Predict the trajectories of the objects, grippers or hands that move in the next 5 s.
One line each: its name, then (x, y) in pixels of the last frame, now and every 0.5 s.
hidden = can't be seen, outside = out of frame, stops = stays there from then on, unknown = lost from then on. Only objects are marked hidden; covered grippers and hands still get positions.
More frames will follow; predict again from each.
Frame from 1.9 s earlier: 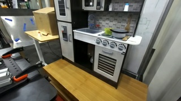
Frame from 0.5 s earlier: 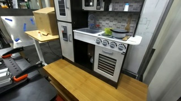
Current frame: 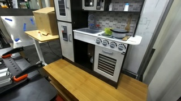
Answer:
toy microwave door: (93, 4) (93, 4) (93, 4) (91, 4) (90, 4) (88, 4) stops

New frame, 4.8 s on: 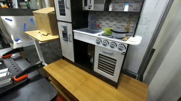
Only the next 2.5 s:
toy microwave door: (88, 4) (88, 4) (88, 4) (83, 4) (78, 4) (75, 4)

